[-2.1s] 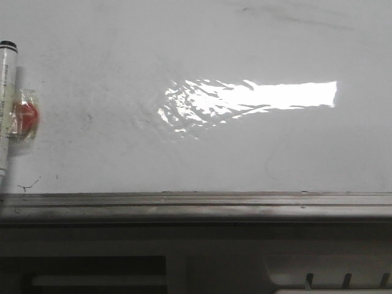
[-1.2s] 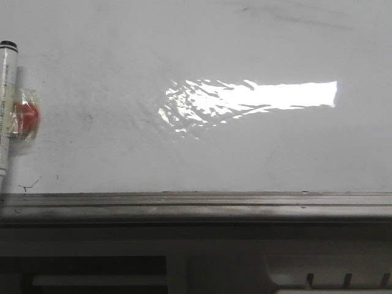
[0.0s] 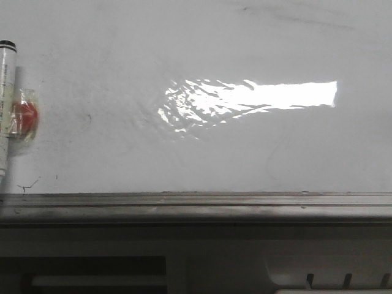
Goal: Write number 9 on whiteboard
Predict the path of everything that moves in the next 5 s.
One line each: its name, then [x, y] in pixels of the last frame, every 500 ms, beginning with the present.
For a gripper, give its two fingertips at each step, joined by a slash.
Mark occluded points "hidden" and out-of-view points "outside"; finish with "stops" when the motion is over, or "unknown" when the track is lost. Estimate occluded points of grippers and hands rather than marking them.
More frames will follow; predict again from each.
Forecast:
white marker with taped red magnet: [7, 115] [7, 115] [7, 115] [10, 117] [43, 106] [83, 93] [162, 105] [179, 116] [258, 70] [349, 7] [303, 5]
left gripper: outside outside outside [20, 137]/[15, 134] [52, 162]/[50, 150] [91, 194]/[93, 171] [158, 209]/[154, 184] [173, 219]/[169, 191] [175, 208]/[168, 184] outside outside
right gripper: outside outside outside outside outside outside [203, 20]/[229, 32] [148, 92]/[185, 84] [136, 97]/[175, 85] outside outside

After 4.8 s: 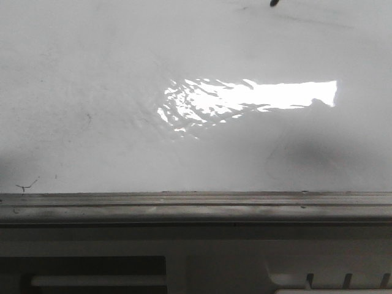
white marker with taped red magnet: [306, 0] [297, 13] [287, 24] [282, 31] [295, 25] [290, 15] [294, 45] [290, 85] [262, 27] [248, 34] [241, 47]
left gripper: outside outside outside outside outside outside outside outside outside [252, 193]/[230, 154] [265, 195]/[236, 150]
right gripper: outside outside [265, 4]/[288, 4] [259, 11]/[285, 11] [274, 7]/[299, 6] [266, 3]/[293, 2] [265, 30]/[294, 27] [254, 75]/[288, 71] [216, 13]/[257, 5] [195, 13]/[242, 2] [178, 24]/[232, 9]

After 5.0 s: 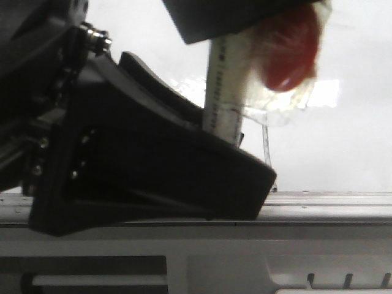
white marker with taped red magnet: [241, 48] [244, 55] [233, 66] [172, 89] [142, 102] [154, 104] [162, 105] [164, 104] [166, 104] [170, 104] [172, 104]
left gripper: [265, 195]/[236, 150] [272, 189]/[243, 148] [262, 181]/[235, 147] [195, 165]/[175, 147] [165, 149]/[148, 145] [185, 134]/[167, 140] [197, 125]/[178, 137] outside outside outside outside
right gripper: [178, 24]/[232, 9] [178, 32]/[232, 18] [179, 38]/[233, 24] outside outside outside outside outside outside outside outside

